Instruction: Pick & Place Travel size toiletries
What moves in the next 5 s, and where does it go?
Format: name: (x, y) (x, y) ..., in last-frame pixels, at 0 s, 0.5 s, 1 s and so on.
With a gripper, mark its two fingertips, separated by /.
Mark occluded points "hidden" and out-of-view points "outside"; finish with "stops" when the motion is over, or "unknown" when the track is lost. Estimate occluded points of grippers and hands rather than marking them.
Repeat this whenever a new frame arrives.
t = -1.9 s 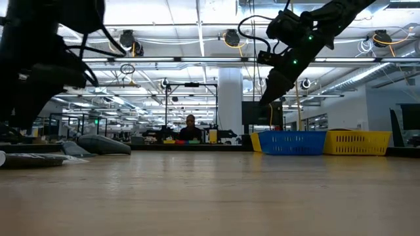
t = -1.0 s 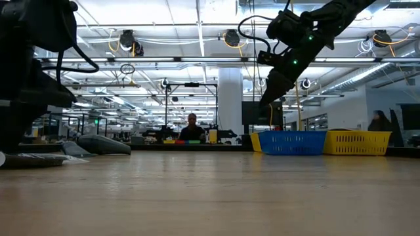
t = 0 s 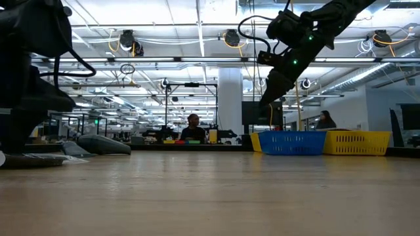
small white tube with red cap in clear wrapper: hidden hidden (25, 122) (95, 82) (164, 42) (213, 19) (219, 16) (221, 20) (224, 34) (243, 70) (264, 101)
robot's left gripper: outside/(5, 168) outside (66, 122)/(68, 122) (150, 55)/(153, 55) (202, 6)/(204, 4) outside outside outside outside (205, 22)/(211, 13) (202, 28)/(210, 20)
robot's right gripper: (263, 105)/(264, 103) (262, 105)/(264, 103) (259, 102)/(260, 102) (246, 81)/(245, 86) (235, 58)/(232, 65) (226, 28)/(222, 37) (224, 27)/(222, 33) (224, 30)/(224, 30) (228, 47)/(228, 47) (249, 90)/(249, 90) (278, 107)/(278, 107)

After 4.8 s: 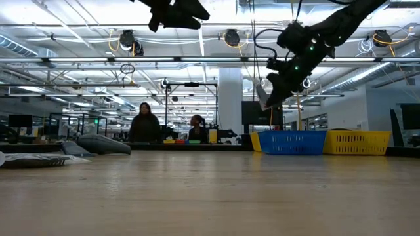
small white tube with red cap in clear wrapper: (262, 95) (268, 110) (273, 119) hidden hidden hidden hidden hidden hidden hidden hidden
robot's left gripper: (203, 25)/(210, 17) (202, 29)/(209, 22) (197, 40)/(204, 34) (192, 48)/(199, 42) (184, 58)/(192, 52) (153, 85)/(161, 84) (115, 101)/(123, 103) (100, 114)/(109, 117) (96, 121)/(96, 126) (98, 135)/(97, 138) (94, 152)/(93, 155)
robot's right gripper: (270, 105)/(270, 105) (283, 117)/(283, 117) (289, 128)/(289, 128) (289, 128)/(290, 128) (281, 128)/(282, 126) (260, 110)/(262, 110) (253, 104)/(254, 104) stops

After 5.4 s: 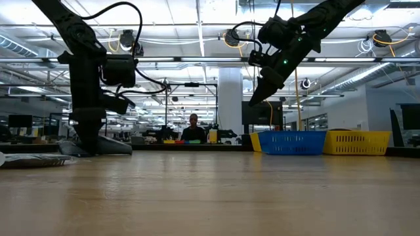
gray tapered toiletry bottle: (104, 146) (123, 131) (142, 116) (173, 77) (204, 38) (216, 24) (228, 9) (229, 10) (229, 13) (236, 23) (261, 46)
robot's left gripper: (94, 154)/(94, 157) (95, 154)/(97, 156) (135, 127)/(137, 126) (190, 77)/(193, 73) (204, 55)/(206, 49) (214, 30)/(216, 21) (216, 21)/(219, 12) (216, 22)/(219, 13) (212, 34)/(219, 15) (208, 41)/(214, 26) (202, 49)/(210, 36)
robot's right gripper: (253, 104)/(254, 104) (253, 104)/(254, 104) (246, 91)/(245, 96) (241, 56)/(235, 66) (232, 24)/(222, 36) (217, 2)/(208, 16) outside/(204, 7) outside/(204, 5) (211, 1)/(205, 12) (219, 17)/(213, 29) (256, 52)/(255, 57)

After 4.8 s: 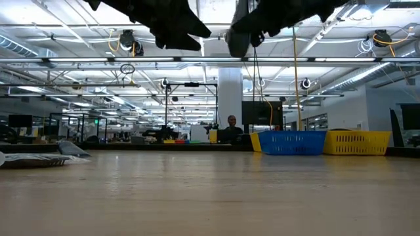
gray tapered toiletry bottle: (240, 29) (284, 65) (309, 90) (319, 109) (325, 117) (326, 123) hidden hidden hidden hidden hidden
robot's left gripper: (204, 47)/(211, 34) (203, 47)/(210, 34) (203, 47)/(210, 34) (203, 48)/(210, 34) (203, 48)/(210, 34) (203, 48)/(210, 34) (201, 50)/(209, 37) (172, 82)/(186, 74) (118, 111)/(126, 103) (70, 136)/(75, 131) (73, 152)/(83, 148)
robot's right gripper: (237, 30)/(232, 39) (283, 72)/(286, 72) (305, 98)/(310, 95) (315, 115)/(319, 110) (322, 123)/(327, 116) (326, 128)/(332, 119) (319, 123)/(324, 114) (297, 110)/(303, 104) (285, 106)/(290, 102) (278, 101)/(282, 98) (278, 101)/(282, 98)

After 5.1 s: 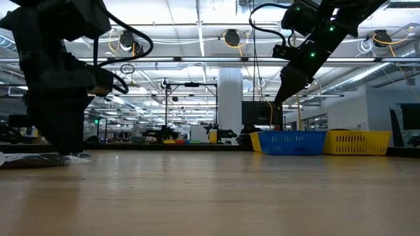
black hairbrush in clear wrapper: (34, 161) (26, 161) (24, 159) (57, 135) (112, 98) (186, 57) (222, 38) (228, 26) (234, 15) (240, 3) (236, 5)
robot's left gripper: (72, 157)/(82, 154) (69, 164)/(76, 167) (58, 175)/(60, 180) (81, 151)/(81, 151) (147, 87)/(147, 87) (205, 36)/(205, 36) (234, 13)/(234, 13) outside outside outside outside
robot's right gripper: (278, 101)/(282, 98) (275, 99)/(279, 96) (275, 99)/(279, 96) (275, 99)/(279, 96) (275, 99)/(279, 96) (265, 91)/(268, 92) (261, 80)/(260, 84) (257, 48)/(252, 54) (258, 2)/(247, 14) outside/(244, 8) outside/(246, 4)

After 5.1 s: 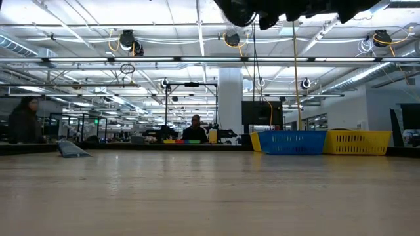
black hairbrush in clear wrapper: (236, 5) (241, 19) (291, 74) (324, 102) (339, 109) (343, 112) (347, 123) (350, 135) stops
robot's left gripper: outside outside (228, 7)/(228, 2) (227, 8)/(227, 4) (227, 8)/(227, 4) (225, 11)/(225, 7) (224, 11)/(224, 7) (217, 20)/(217, 16) (139, 69)/(139, 66) (88, 61)/(85, 55) (39, 109)/(14, 95)
robot's right gripper: (251, 1)/(248, 4) (257, 21)/(257, 21) (302, 72)/(302, 72) (331, 94)/(331, 94) (345, 100)/(345, 99) (348, 101)/(347, 100) (352, 107)/(348, 101) (349, 108)/(344, 99) (325, 103)/(322, 94) (291, 91)/(291, 86) (278, 74)/(277, 75)

